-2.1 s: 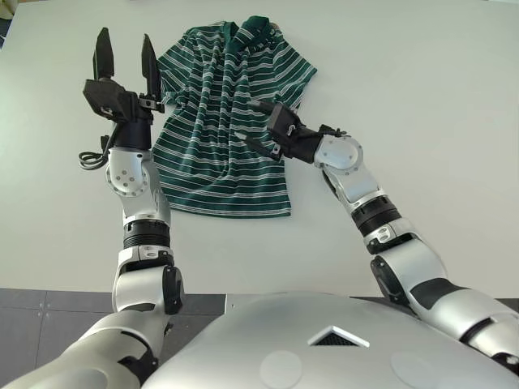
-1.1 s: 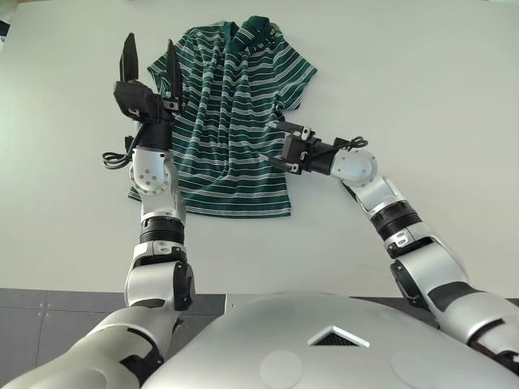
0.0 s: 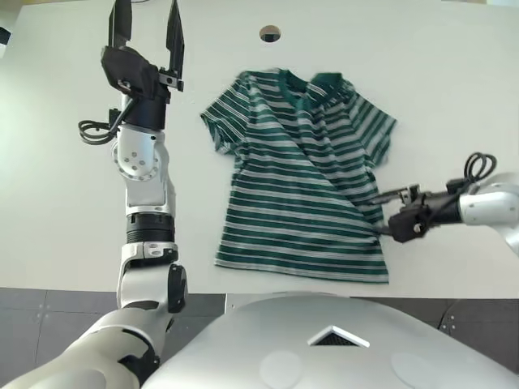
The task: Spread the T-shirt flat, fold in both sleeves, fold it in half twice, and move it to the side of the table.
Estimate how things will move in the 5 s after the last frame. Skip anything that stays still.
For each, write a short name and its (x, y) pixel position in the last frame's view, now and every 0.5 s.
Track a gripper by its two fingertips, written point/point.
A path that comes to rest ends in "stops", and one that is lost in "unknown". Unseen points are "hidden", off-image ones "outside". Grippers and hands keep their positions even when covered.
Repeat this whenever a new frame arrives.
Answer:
green striped T-shirt: (302, 178) (308, 180) (314, 182) (326, 177) (339, 169) stops
left gripper: (126, 0)/(175, 0) (121, 8)/(167, 13) (115, 17)/(159, 27) (120, 31)/(161, 43) (179, 74)/(205, 77) (247, 118)/(254, 109) (235, 116)/(240, 107) (235, 113)/(239, 105) (244, 114)/(246, 106) (247, 109)/(248, 103) (264, 98)/(265, 93)
right gripper: (372, 229)/(366, 202) (381, 186)/(380, 163) (389, 142)/(394, 124) (400, 89)/(415, 66) (407, 30)/(437, 8) (403, 0)/(446, 0) (400, 0)/(444, 0) (397, 4)/(441, 0) (395, 7)/(438, 0) (393, 11)/(435, 0) (392, 16)/(432, 0)

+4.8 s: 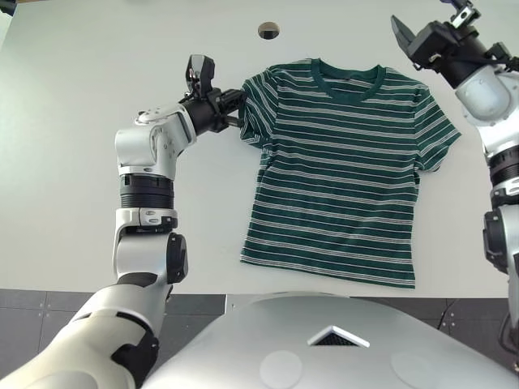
left gripper: (247, 98)/(248, 93) (289, 98)/(290, 93) (304, 91)/(310, 83) (297, 75)/(306, 65) (278, 59)/(287, 49) (276, 58)/(285, 48) (274, 58)/(283, 48) (270, 59)/(279, 50) (265, 96)/(270, 91) (261, 155)/(259, 159) (257, 214)/(248, 226)
right gripper: (392, 15)/(432, 0) (392, 18)/(431, 0) (425, 83)/(444, 79) (446, 129)/(450, 137) (437, 125)/(440, 132) (422, 113)/(425, 119) (389, 106)/(392, 111) (364, 106)/(368, 114) (369, 140)/(371, 143) (387, 198)/(385, 190) (406, 256)/(398, 237)

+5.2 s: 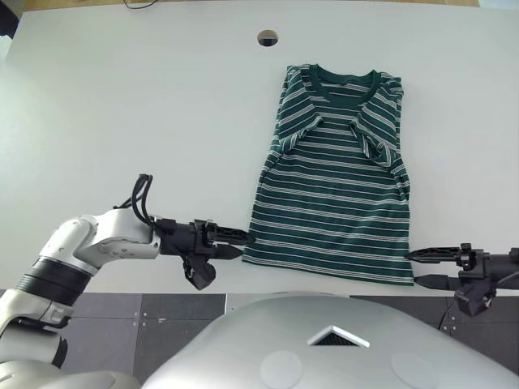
green striped T-shirt: (335, 177) (335, 176) (329, 183) (320, 195) (318, 182) (323, 151) (323, 150) (316, 161) (302, 180) stops
left gripper: (255, 238)/(243, 253) (257, 242)/(253, 250) (254, 256)/(252, 261) (247, 275)/(244, 280) (247, 207)/(245, 207) (236, 79)/(239, 78) (236, 103)/(241, 111) (285, 137)/(282, 147) (280, 136)/(276, 147) (230, 206)/(227, 222) (252, 207)/(242, 225)
right gripper: (414, 280)/(404, 256) (398, 280)/(393, 268) (395, 272)/(392, 265) (401, 258)/(398, 253) (401, 194)/(400, 193) (401, 93)/(406, 92) (390, 98)/(398, 86) (333, 182)/(331, 168) (316, 245)/(310, 227) (401, 243)/(401, 218) (370, 222)/(364, 197)

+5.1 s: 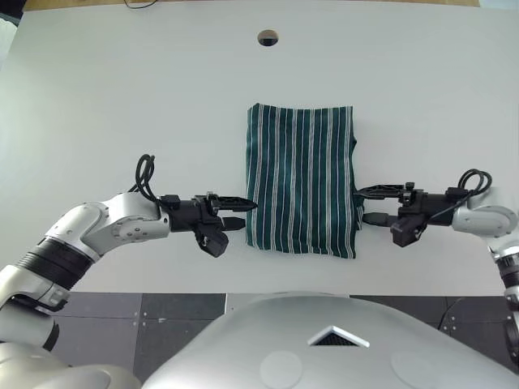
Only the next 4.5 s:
green striped T-shirt: (302, 181) (301, 182) (301, 184) (303, 196) (299, 185) (295, 164) (297, 155) (315, 144) (402, 133) (489, 122)
left gripper: (258, 205)/(247, 223) (270, 226)/(262, 241) (266, 230)/(263, 236) (262, 233)/(259, 242) (260, 185)/(260, 195) (246, 119)/(252, 127) (211, 73)/(224, 81) (174, 25)/(192, 29) (146, 13)/(173, 14) (118, 0)/(154, 0)
right gripper: (360, 217)/(353, 193) (342, 225)/(332, 207) (336, 224)/(331, 219) (344, 237)/(339, 227) (344, 201)/(342, 194) (337, 143)/(341, 144) (324, 123)/(329, 114) (297, 131)/(301, 114) (331, 66)/(348, 57) (365, 0)/(394, 0)

